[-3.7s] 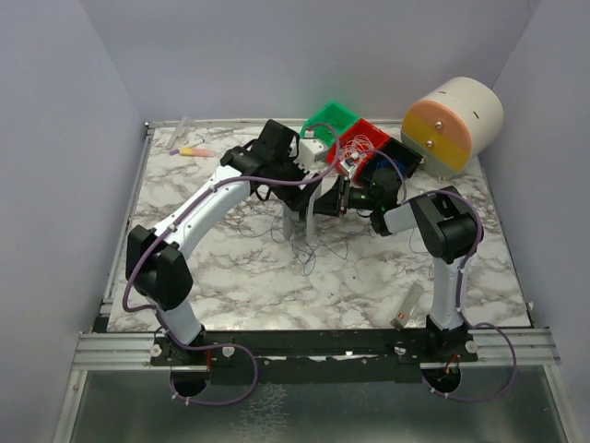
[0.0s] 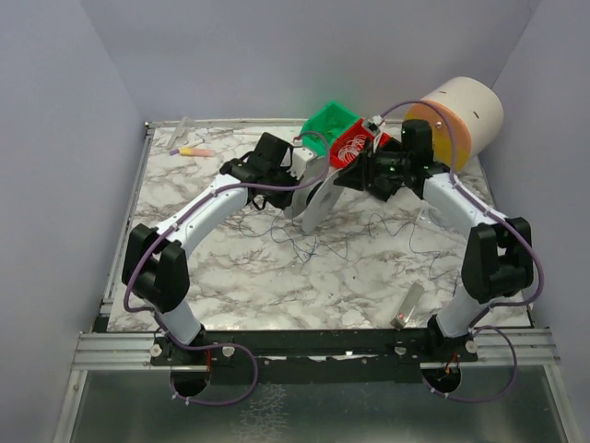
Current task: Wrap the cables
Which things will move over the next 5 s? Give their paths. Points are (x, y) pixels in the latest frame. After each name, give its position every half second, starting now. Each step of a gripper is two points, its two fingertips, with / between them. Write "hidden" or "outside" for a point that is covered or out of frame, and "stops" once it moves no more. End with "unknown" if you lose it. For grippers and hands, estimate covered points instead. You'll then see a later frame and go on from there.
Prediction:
white spool: (313, 197) (318, 206) (322, 213) (324, 214) (325, 213) (325, 213) (325, 213) (325, 213) (326, 214) (326, 212) (325, 195)
robot's left gripper: (290, 204)/(290, 204) (293, 209)/(293, 209) (296, 213)/(296, 213) (294, 196)/(306, 210) (286, 195)/(300, 207) (289, 196)/(301, 207) (293, 193)/(302, 204) (298, 201)/(304, 209) (300, 204)/(303, 209) (302, 206)/(302, 206) (298, 184)/(298, 184)
robot's right gripper: (334, 183)/(338, 174) (344, 198)/(341, 177) (343, 205)/(342, 202) (343, 209)/(343, 209) (346, 211)/(346, 211) (347, 212)/(347, 212) (347, 211)/(347, 211) (347, 212)/(347, 212) (347, 212)/(347, 212) (349, 209)/(349, 209) (357, 198)/(355, 184)

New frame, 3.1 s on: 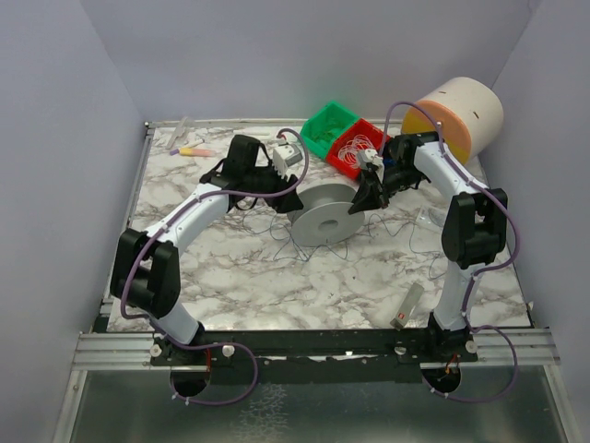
white spool: (325, 213) (325, 213) (326, 214) (326, 208) (313, 182) (282, 143) (284, 132) (287, 121) (281, 119) (281, 122) (289, 134)
thin blue cable: (324, 237) (324, 237) (324, 238) (324, 237) (323, 234) (318, 230) (318, 229) (318, 228) (318, 228) (331, 229) (346, 229)
robot's left gripper: (295, 195)/(303, 205) (298, 201)/(304, 209) (301, 205)/(303, 208) (301, 205)/(301, 205) (297, 173)/(297, 173) (261, 139)/(261, 139) (263, 132)/(263, 132) (262, 122)/(262, 122) (259, 121)/(259, 121) (251, 124)/(251, 124) (267, 137)/(267, 137)
robot's right gripper: (347, 211)/(347, 211) (347, 212)/(347, 212) (347, 212)/(347, 212) (351, 209)/(349, 204) (359, 189)/(360, 173) (334, 214)/(334, 196) (301, 221)/(304, 205) (290, 215)/(295, 203) (278, 202)/(282, 196) (284, 195)/(284, 195) (331, 174)/(331, 174)

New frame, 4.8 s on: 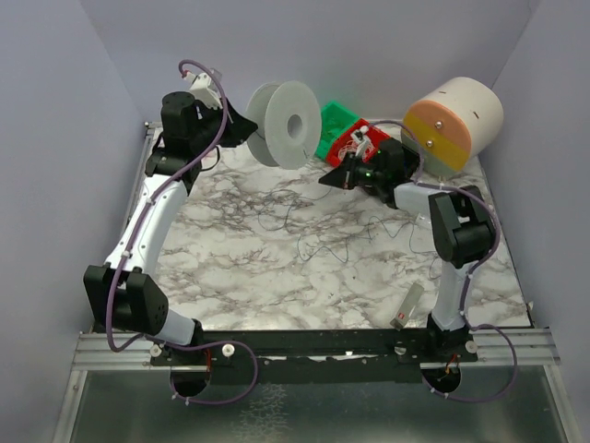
white spool: (283, 125) (297, 146) (311, 167) (312, 171) (308, 173) (303, 174) (299, 166) (294, 157) (295, 153) (301, 152) (305, 157)
thin blue cable: (341, 228) (351, 230) (361, 232) (361, 232) (361, 231) (360, 231) (361, 233) stops
robot's left gripper: (256, 124)/(256, 124) (272, 152)/(272, 152) (287, 160)/(287, 160) (291, 165)/(291, 165) (288, 173)/(288, 173) (284, 176)/(284, 176) (278, 175)/(278, 175) (272, 158)/(272, 158) (270, 150)/(270, 150) (275, 147)/(275, 147) (276, 158)/(276, 158)
robot's right gripper: (318, 181)/(318, 181) (337, 171)/(337, 171) (347, 152)/(347, 152) (345, 147)/(345, 147) (339, 148)/(339, 148) (314, 164)/(314, 164) (298, 187)/(298, 187) (294, 210)/(294, 210) (305, 211)/(305, 211) (330, 182)/(330, 182) (345, 164)/(345, 164)

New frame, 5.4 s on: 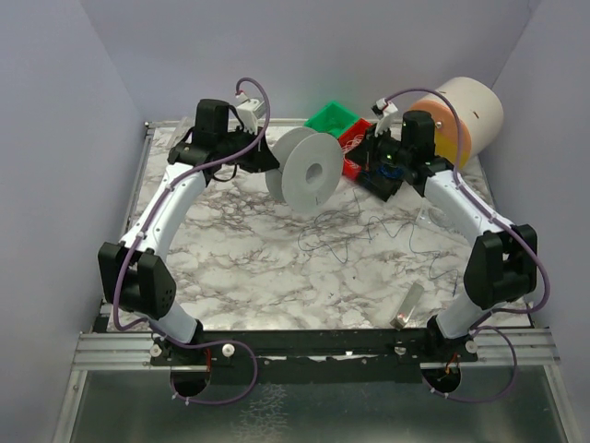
white spool: (304, 170) (312, 180) (310, 184) (306, 184) (312, 159) (314, 147) (314, 146) (314, 143) (320, 139) (325, 135) (329, 133)
robot's left gripper: (279, 164)/(279, 164) (290, 173)/(290, 173) (288, 177)/(288, 177) (288, 175)/(288, 175) (292, 155)/(292, 155) (293, 143)/(293, 143) (292, 142)/(292, 142) (292, 139)/(292, 139) (295, 131)/(295, 131) (300, 132)/(300, 132) (303, 131)/(303, 131)
robot's right gripper: (347, 154)/(347, 154) (352, 161)/(352, 161) (355, 161)/(355, 161) (358, 165)/(358, 165) (365, 168)/(367, 167) (369, 165)/(374, 159) (369, 166)/(376, 158) (369, 167)/(388, 148) (364, 180)/(377, 159) (353, 188)/(365, 169) (346, 193)/(357, 175)

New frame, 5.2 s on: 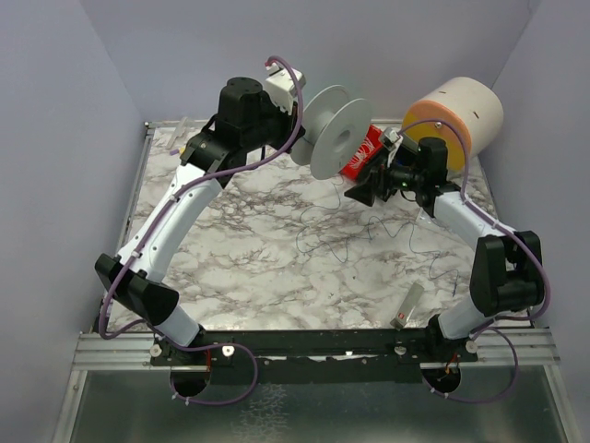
white spool: (330, 132) (329, 138) (329, 140) (328, 142) (328, 142) (330, 138) (334, 127) (337, 127) (336, 127) (324, 138) (311, 162)
thin blue cable: (361, 234) (361, 234) (361, 234) (361, 234) (361, 234) (361, 234) (360, 235) (360, 235) (361, 235) (367, 233) (380, 232)
robot's left gripper: (304, 130)/(304, 130) (302, 136)/(302, 136) (302, 137)/(302, 137) (302, 139)/(302, 139) (302, 140)/(302, 140) (302, 134)/(302, 134) (305, 125)/(305, 125) (306, 123)/(306, 123) (306, 120)/(306, 120) (294, 133)/(294, 133) (285, 155)/(285, 155)
robot's right gripper: (346, 193)/(357, 176) (346, 192)/(357, 175) (346, 193)/(357, 175) (346, 193)/(358, 175) (347, 195)/(358, 176) (346, 195)/(356, 175) (341, 199)/(350, 178) (332, 194)/(345, 176) (335, 180)/(336, 179) (365, 149)/(365, 149) (372, 139)/(372, 139)

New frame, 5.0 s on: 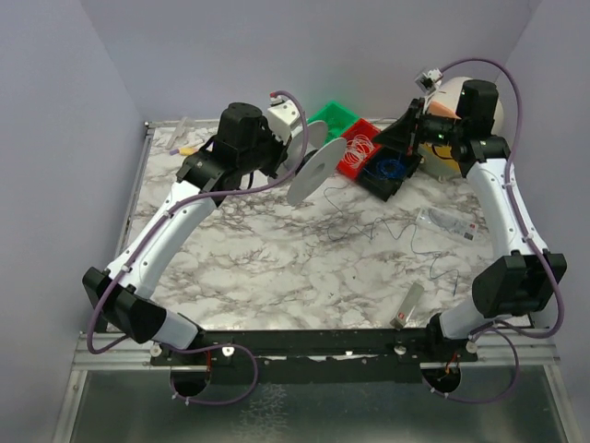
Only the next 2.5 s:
white spool: (311, 162) (311, 165) (321, 148) (318, 141) (318, 144) (312, 158)
thin blue cable: (380, 232) (372, 230) (369, 238) (366, 238) (372, 234) (375, 232)
robot's left gripper: (285, 155)/(285, 155) (292, 159)/(292, 159) (302, 142)/(302, 142) (294, 136)/(294, 136) (290, 134)/(290, 134) (284, 154)/(284, 154)
robot's right gripper: (372, 139)/(372, 139) (323, 168)/(323, 168) (306, 216)/(306, 216) (312, 214)/(312, 214) (336, 194)/(336, 194) (348, 182)/(348, 182)

